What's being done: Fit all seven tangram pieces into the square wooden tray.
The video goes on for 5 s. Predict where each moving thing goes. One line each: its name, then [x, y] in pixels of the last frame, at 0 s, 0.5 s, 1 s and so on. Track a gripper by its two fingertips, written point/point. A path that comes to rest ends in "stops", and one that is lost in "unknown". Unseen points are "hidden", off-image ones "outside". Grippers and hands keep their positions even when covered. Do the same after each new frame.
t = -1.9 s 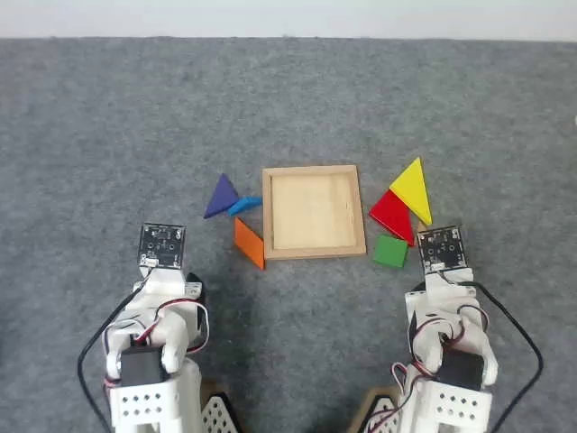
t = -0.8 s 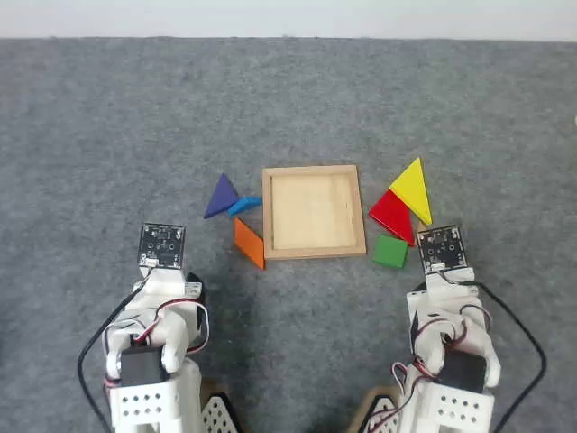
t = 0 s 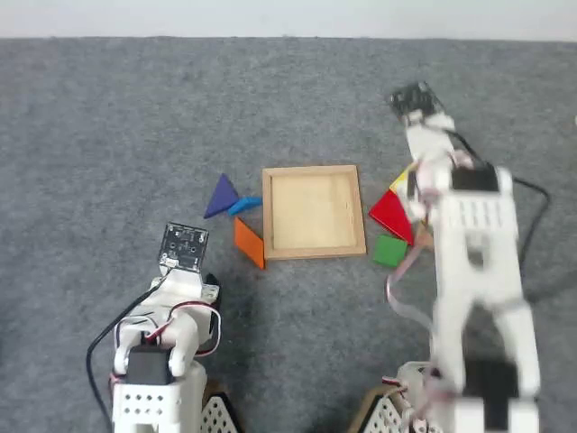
yellow large triangle: [413, 189] [413, 189] [422, 197] [430, 204] [418, 199] [386, 200] [326, 211] [296, 220] [316, 233] [322, 241] [323, 243]
red large triangle: [393, 216] [393, 216] [398, 222] [400, 231] stops
green square: [390, 251] [390, 251] [388, 254] [386, 258] [382, 261] stops
right gripper: [411, 194]/[436, 180] [388, 184]/[411, 173] [404, 184]/[423, 179] [417, 190]/[427, 188] [409, 182]/[419, 181] [380, 183]/[391, 183] [321, 195]/[331, 195] [291, 204]/[304, 204] [302, 215]/[323, 215] [302, 199]/[329, 195] [317, 241]/[338, 231]

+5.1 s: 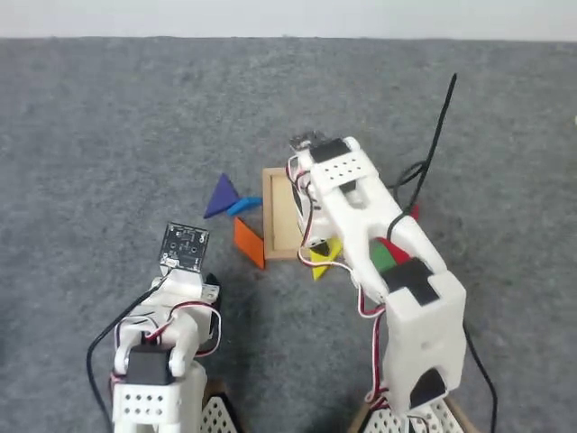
yellow large triangle: [323, 244] [312, 216] [285, 213] stops
red large triangle: [401, 229] [401, 229] [401, 229] [401, 229] [401, 229] [401, 232] [398, 227] [394, 222] [390, 216] [394, 213] [409, 214]
right gripper: [321, 253]/[340, 241] [310, 227]/[323, 222] [279, 220]/[290, 215] [267, 219]/[278, 212] [379, 221]/[389, 216] [391, 244]/[402, 242] [385, 227]/[397, 227] [381, 217]/[393, 219] [378, 206]/[390, 211] [381, 201]/[395, 209] [401, 198]/[413, 207]

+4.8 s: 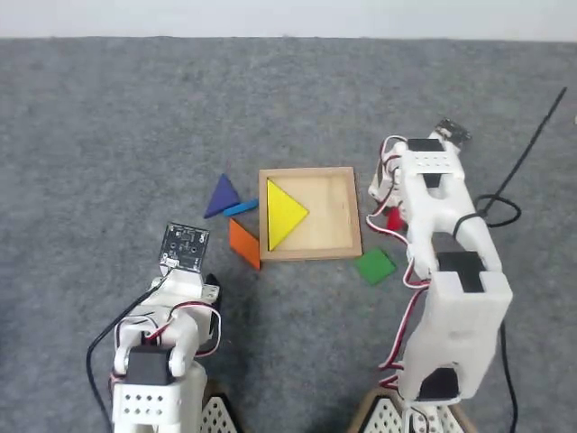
red large triangle: [407, 214] [414, 215] [414, 215] [414, 215] [414, 215] [414, 213] [414, 211] [413, 207] stops
right gripper: [396, 202]/[408, 211] [408, 192]/[420, 201] [408, 189]/[420, 200] [409, 189]/[421, 202] [414, 181]/[426, 196] [411, 182]/[427, 198] [407, 184]/[427, 201] [395, 191]/[426, 203] [383, 198]/[424, 205] [381, 202]/[430, 214] [386, 198]/[430, 218]

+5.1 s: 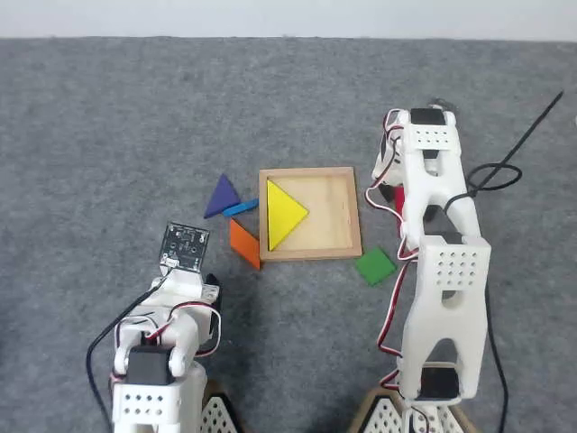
red large triangle: [413, 204] [413, 204] [413, 203] [412, 200] [413, 199] [410, 194] [363, 195] [315, 196] [278, 197] stops
left gripper: [179, 272]/[210, 274] [179, 272]/[210, 274] [179, 272]/[210, 274] [179, 272]/[210, 274] [179, 272]/[210, 274] [179, 272]/[210, 274] [179, 272]/[210, 274] [179, 272]/[210, 274] [180, 267]/[211, 272] [190, 244]/[217, 259] [224, 220]/[249, 240]
right gripper: [387, 197]/[430, 218] [389, 189]/[436, 225] [391, 183]/[430, 222] [391, 184]/[427, 214] [390, 187]/[428, 214] [382, 192]/[425, 209] [356, 192]/[387, 191] [330, 193]/[349, 173] [313, 202]/[325, 168] [338, 248]/[354, 214] [380, 286]/[402, 261]

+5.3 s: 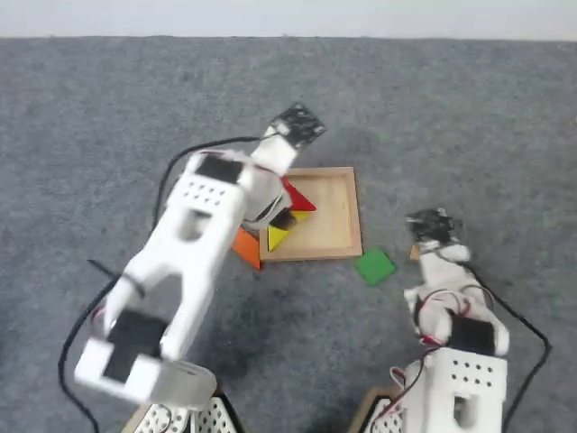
red large triangle: [278, 197] [282, 192] [297, 192] [307, 192] [309, 193] [310, 193] [311, 193] [317, 197] [327, 204] [324, 202] [319, 200]
left gripper: [267, 203]/[292, 224] [288, 190]/[316, 212] [274, 162]/[303, 178] [257, 161]/[287, 174] [252, 195]/[281, 209] [256, 206]/[285, 222] [257, 203]/[286, 220] [275, 197]/[303, 215] [304, 189]/[330, 208] [313, 189]/[341, 207] [290, 170]/[317, 187]
right gripper: [420, 301]/[447, 290] [429, 291]/[454, 287] [429, 291]/[454, 287] [427, 291]/[452, 287] stops

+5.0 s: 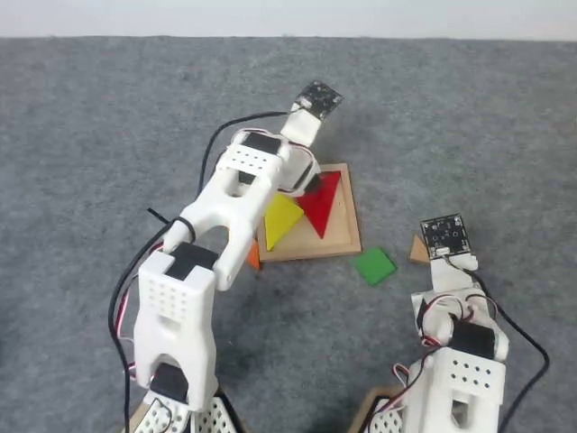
yellow large triangle: [279, 214] [282, 217] [286, 221] [289, 224] [289, 224] [289, 224] [292, 222] [304, 211] [320, 201] [336, 198] [336, 198]
red large triangle: [319, 200] [327, 207] [340, 217] [343, 221] [343, 221] [343, 221] [346, 219] [358, 213] [373, 205] [387, 193] [387, 193]
square wooden tray: [306, 213] [308, 215] [312, 219] [316, 223] [316, 223] [316, 223] [319, 221] [331, 212] [346, 203] [362, 198] [362, 198]
left gripper: [290, 170]/[317, 187] [289, 177]/[317, 193] [290, 191]/[319, 207] [287, 198]/[317, 213] [236, 236]/[267, 247] [192, 255]/[225, 259] [193, 255]/[226, 260] [193, 255]/[226, 260] [193, 255]/[227, 260] [197, 257]/[231, 263] [204, 259]/[237, 267]
right gripper: [425, 293]/[450, 289] [425, 293]/[450, 289] [425, 293]/[450, 289] [422, 291]/[446, 285] [389, 269]/[405, 260] [335, 234]/[345, 226] [340, 224]/[349, 216] [355, 215]/[365, 208] [375, 206]/[386, 200] [404, 196]/[415, 192] [407, 198]/[417, 194]

